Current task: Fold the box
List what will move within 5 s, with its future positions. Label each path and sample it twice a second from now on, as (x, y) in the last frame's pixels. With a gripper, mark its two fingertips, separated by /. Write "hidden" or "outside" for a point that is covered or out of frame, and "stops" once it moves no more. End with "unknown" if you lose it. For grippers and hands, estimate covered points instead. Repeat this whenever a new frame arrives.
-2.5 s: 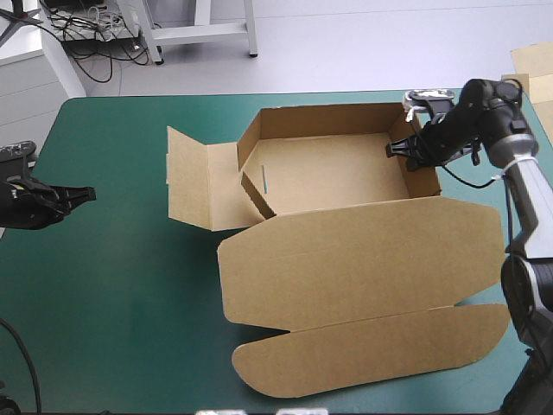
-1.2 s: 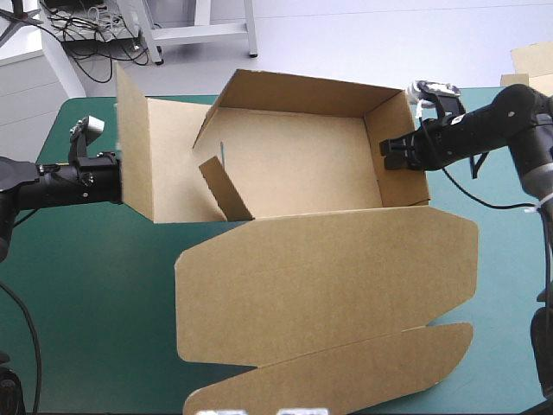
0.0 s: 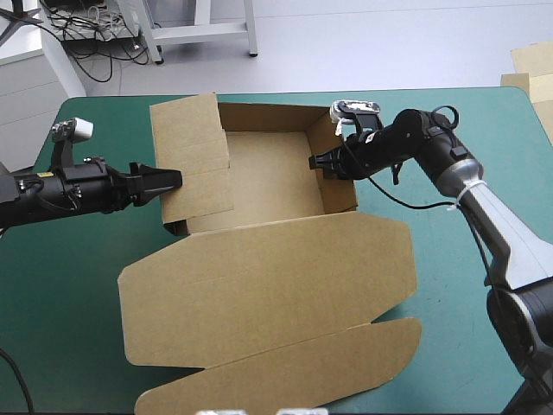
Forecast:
brown cardboard box: (270, 262) (264, 272) (258, 282) (248, 284) (237, 284) (234, 283) (253, 286) (260, 285) (254, 279) (247, 279) (240, 281)
left gripper: (181, 176)/(181, 182) (176, 201)/(175, 208) (170, 227)/(169, 233) (159, 229)/(154, 233) (148, 225)/(138, 227) (147, 216)/(135, 217) (153, 208)/(140, 211) (161, 208)/(147, 212) (172, 212)/(155, 217) (169, 213)/(152, 218) (157, 213)/(142, 216)
right gripper: (324, 175)/(333, 173) (308, 184)/(317, 181) (292, 193)/(301, 189) (290, 196)/(299, 193) (291, 197)/(301, 195) (296, 197)/(306, 196) (303, 201)/(312, 199) (307, 201)/(316, 198) (310, 196)/(319, 194) (308, 196)/(317, 194) (302, 197)/(312, 196)

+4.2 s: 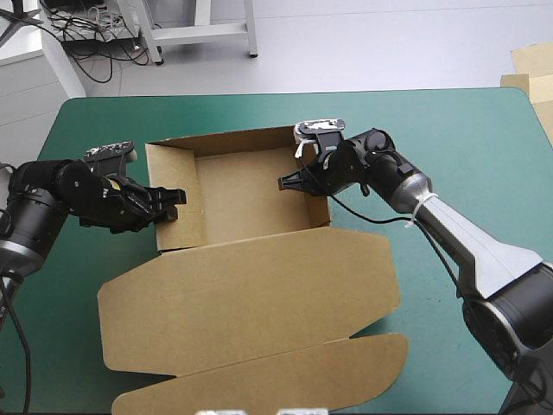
brown cardboard box: (251, 277) (244, 280) (237, 282) (230, 285) (258, 284) (285, 283) (291, 293) stops
left gripper: (176, 214)/(158, 219) (165, 213)/(148, 217) (153, 212)/(139, 215) (142, 212)/(129, 214) (176, 206)/(164, 207) (211, 199)/(199, 199) (222, 210)/(212, 210) (225, 216)/(214, 216) (226, 216)/(213, 215) (237, 212)/(210, 205) (243, 204)/(215, 197)
right gripper: (311, 195)/(321, 193) (306, 196)/(315, 195) (300, 198)/(310, 196) (295, 200)/(305, 198) (322, 200)/(332, 198) (350, 200)/(360, 199) (357, 215)/(366, 214) (357, 223)/(367, 222) (355, 225)/(368, 224) (345, 226)/(375, 223) (352, 206)/(380, 204)

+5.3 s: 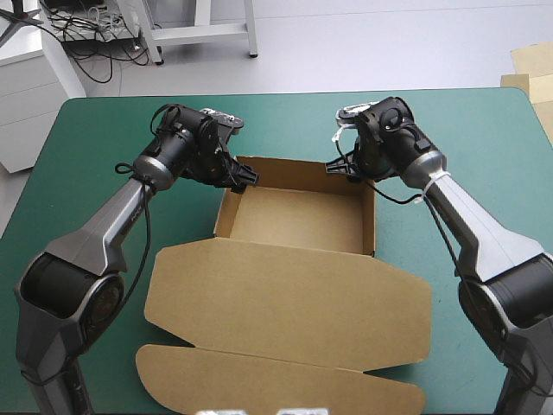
brown cardboard box: (289, 294) (289, 294) (289, 294) (289, 294) (289, 294) (289, 294) (289, 295) (365, 277) (442, 259) (481, 250) (481, 250)
left gripper: (239, 192)/(213, 185) (208, 158)/(183, 151) (172, 145)/(142, 138) (135, 229)/(108, 219) (98, 312)/(74, 300) (104, 350)/(81, 338) (119, 377)/(97, 366) stops
right gripper: (353, 182)/(380, 180) (386, 154)/(416, 149) (390, 148)/(425, 149) (378, 174)/(410, 174) (365, 200)/(394, 199) (363, 213)/(383, 211) (364, 222)/(373, 220) outside outside outside outside

